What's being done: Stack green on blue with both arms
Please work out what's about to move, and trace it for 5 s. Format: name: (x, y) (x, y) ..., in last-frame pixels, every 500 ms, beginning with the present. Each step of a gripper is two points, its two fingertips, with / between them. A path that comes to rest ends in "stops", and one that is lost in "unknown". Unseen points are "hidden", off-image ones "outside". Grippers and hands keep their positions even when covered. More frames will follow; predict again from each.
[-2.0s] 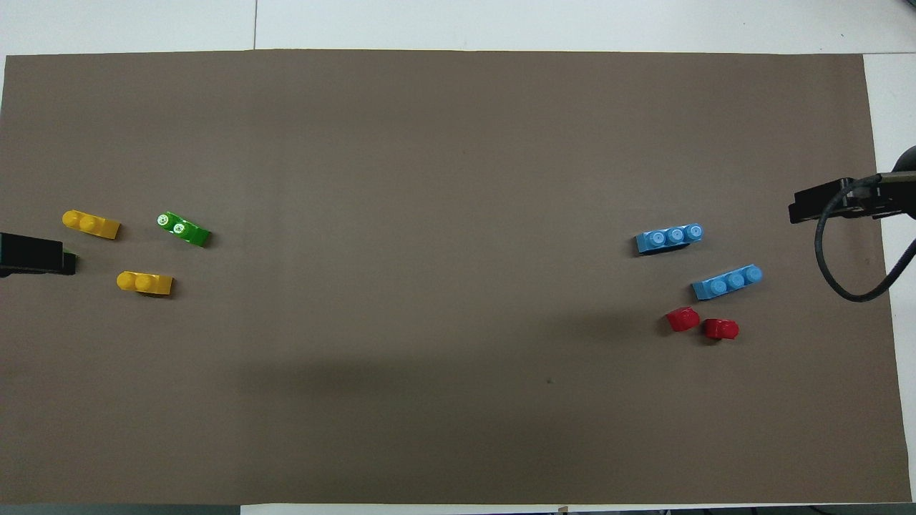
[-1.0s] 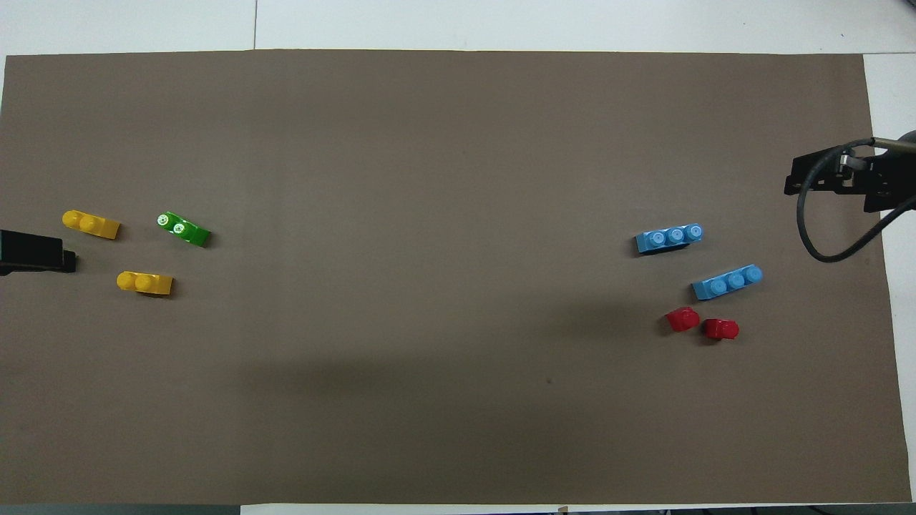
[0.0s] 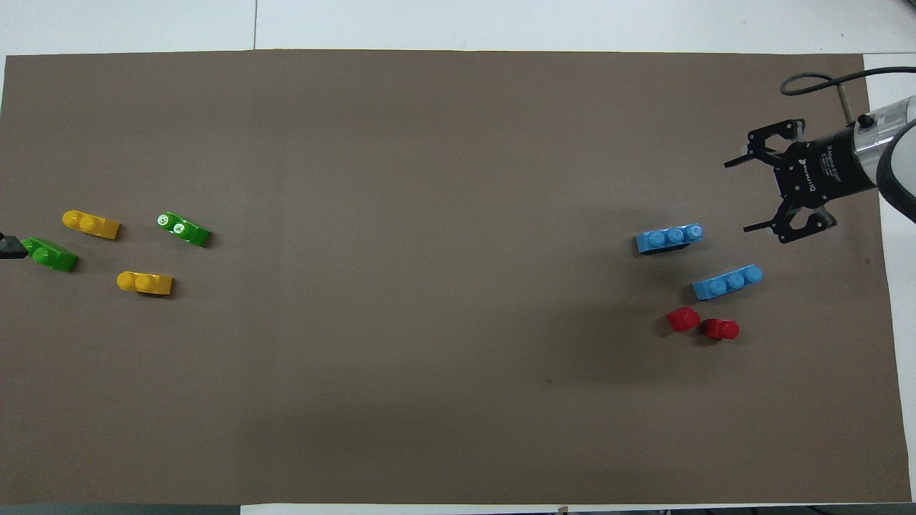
green brick: (183, 229) (183, 229) (183, 229) (183, 229) (183, 229) (183, 229) (183, 229) (183, 229) (184, 228) (191, 222) (232, 224)
blue brick: (668, 239) (668, 239) (668, 239) (668, 239) (669, 238) (669, 222) (621, 201) (519, 208) (459, 242) (432, 288) (418, 301)
robot's left gripper: (11, 248)/outside (18, 271)/outside (61, 283)/(5, 350) (103, 246)/(64, 307) (143, 216)/(116, 270) (153, 200)/(130, 251) (158, 189)/(139, 238) (166, 186)/(151, 234) (176, 199)/(165, 234) (178, 207)/(172, 224) (218, 210)/(216, 230)
robot's right gripper: (747, 225)/(729, 167) (721, 232)/(702, 179) (708, 239)/(688, 190) (697, 256)/(679, 210) (687, 252)/(674, 213) (684, 227)/(678, 209) (647, 196)/(642, 175) (535, 221)/(533, 199) (479, 254)/(480, 234) (448, 302)/(449, 282) (437, 310)/(437, 291)

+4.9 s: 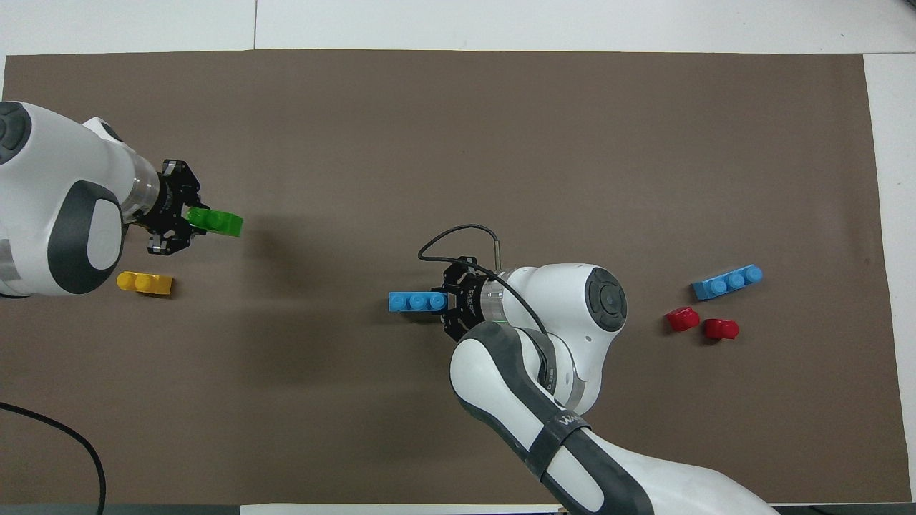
green brick: (215, 222) (321, 240) (396, 277) (412, 302) stops
robot's left gripper: (204, 209)/(201, 229) (308, 231)/(311, 251) (381, 272)/(384, 292) (392, 295)/(396, 315) (390, 286)/(394, 306) (392, 288)/(395, 307) (394, 286)/(396, 305) (354, 239)/(358, 292) (285, 201)/(286, 258) (233, 190)/(210, 244) (192, 194)/(141, 232)
robot's right gripper: (436, 310)/(436, 291) (438, 306)/(438, 287) (441, 306)/(441, 288) (441, 306)/(441, 288) (441, 306)/(441, 288) (441, 306)/(441, 288) (441, 306)/(442, 288) (450, 317)/(451, 276) (518, 289)/(516, 239) (660, 263)/(630, 212) (801, 234)/(736, 205)

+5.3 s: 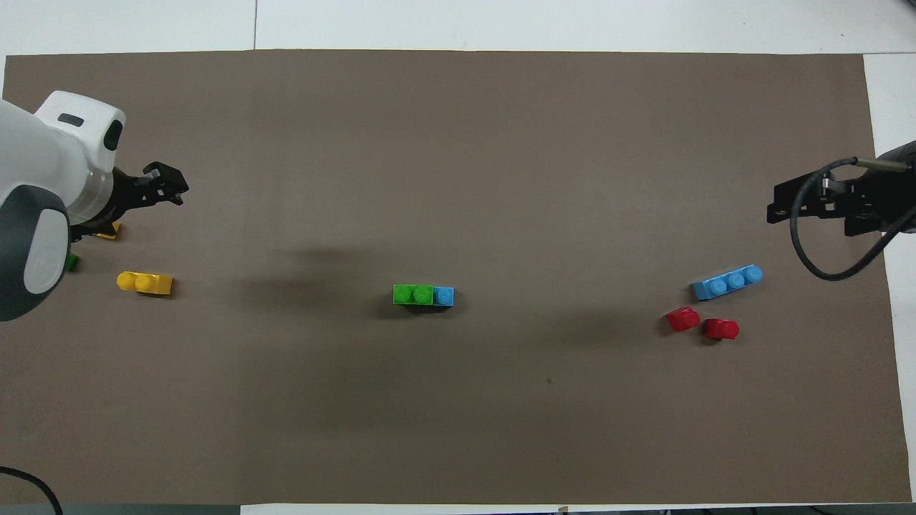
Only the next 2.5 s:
robot's left gripper: (173, 197)/(112, 226) (129, 216)/(56, 231) (98, 237)/(19, 243) (70, 229)/outside (65, 221)/outside unknown
robot's right gripper: (844, 226)/(771, 214) (869, 210)/(791, 208) (874, 208)/(795, 209) (873, 214)/(794, 214) (872, 217)/(794, 217) unknown

